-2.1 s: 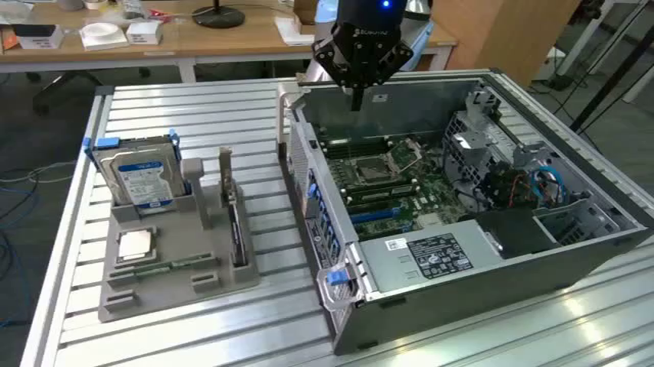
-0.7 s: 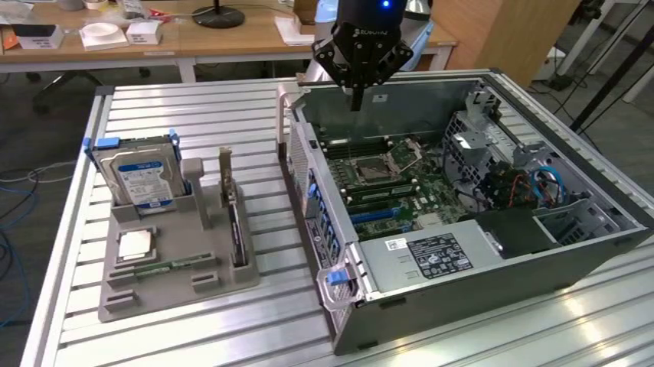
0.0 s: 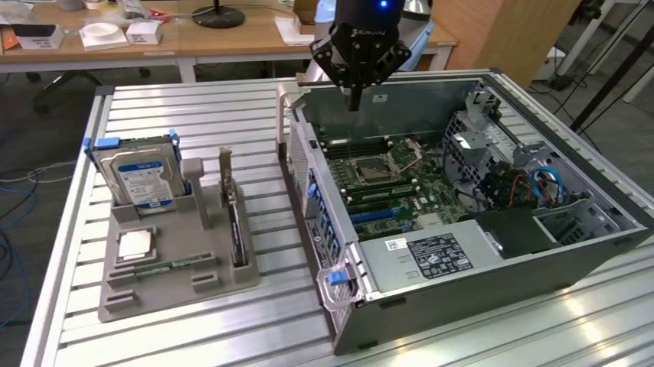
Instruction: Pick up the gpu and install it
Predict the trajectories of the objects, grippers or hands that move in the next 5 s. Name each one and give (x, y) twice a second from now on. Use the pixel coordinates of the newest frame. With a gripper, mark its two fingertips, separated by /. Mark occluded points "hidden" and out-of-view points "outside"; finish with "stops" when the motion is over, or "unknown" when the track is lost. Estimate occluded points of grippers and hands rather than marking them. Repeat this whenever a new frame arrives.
black two-finger gripper: (352, 109)/(356, 109) (350, 109)/(354, 109) (349, 109)/(353, 109) (347, 110)/(352, 110) (345, 110)/(350, 110) (344, 110)/(349, 110) (342, 110)/(347, 110) (340, 110)/(345, 110) (337, 110)/(342, 110) (334, 111)/(339, 111) (331, 111)/(336, 111)

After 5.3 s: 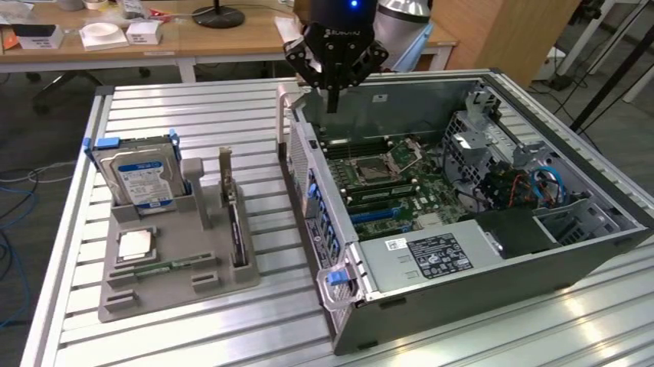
black two-finger gripper: (329, 111)/(334, 111) (326, 112)/(331, 112) (323, 112)/(327, 112) (319, 112)/(323, 112) (316, 113)/(320, 113) (312, 113)/(316, 113) (308, 113)/(312, 113) (305, 114)/(309, 114) (301, 114)/(305, 114) (297, 114)/(302, 114) (293, 114)/(298, 114)

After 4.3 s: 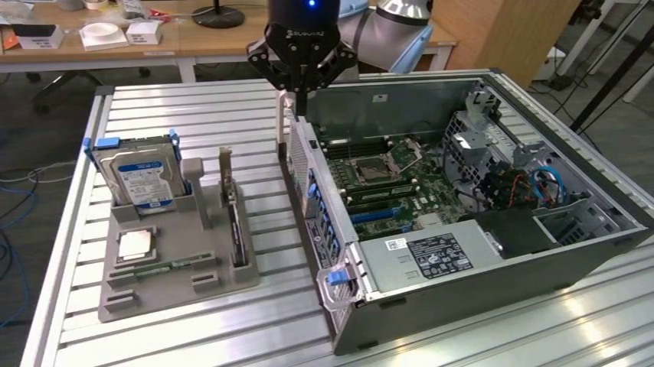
black two-finger gripper: (298, 114)/(304, 114) (295, 114)/(300, 114) (291, 115)/(296, 115) (288, 115)/(293, 115) (285, 115)/(291, 115) (282, 115)/(288, 115) (279, 116)/(284, 116) (276, 116)/(281, 116) (273, 116)/(278, 116) (270, 117)/(275, 117) (267, 117)/(272, 117)

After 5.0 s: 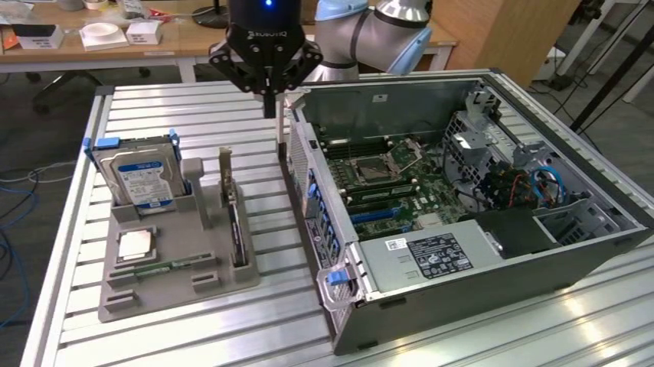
black two-finger gripper: (267, 117)/(272, 117) (264, 117)/(270, 117) (262, 117)/(267, 117) (259, 117)/(265, 117) (256, 117)/(263, 117) (254, 118)/(261, 118) (252, 118)/(258, 118) (250, 118)/(255, 118) (247, 118)/(253, 118) stops

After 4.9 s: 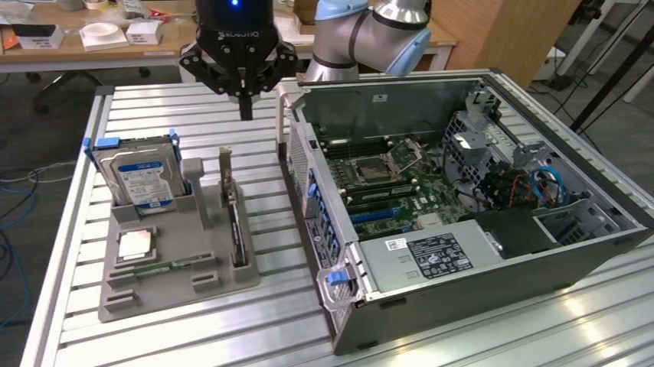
black two-finger gripper: (243, 119)/(249, 119) (240, 120)/(246, 119) (237, 121)/(243, 120) (235, 124)/(241, 123) (232, 126)/(239, 125) (231, 129)/(237, 128) (230, 132)/(236, 131) (227, 137)/(234, 136) (225, 140)/(232, 140) (223, 143)/(230, 143) (222, 145)/(229, 144)

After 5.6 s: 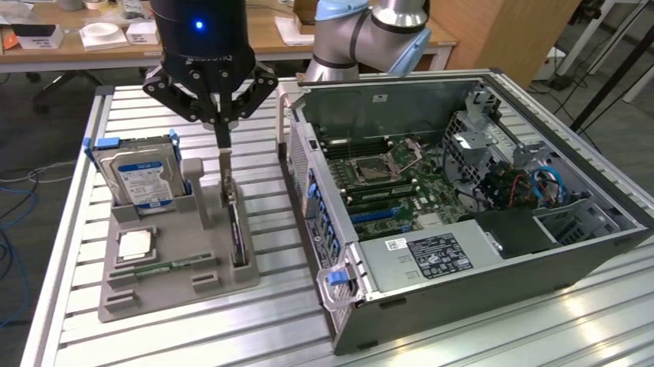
black two-finger gripper: (221, 147)/(228, 146) (216, 147)/(232, 145) (212, 147)/(237, 145) (208, 147)/(240, 145) (205, 147)/(243, 144) (202, 147)/(245, 144) (202, 148)/(245, 145) (202, 149)/(245, 146) (203, 152)/(246, 148) stops

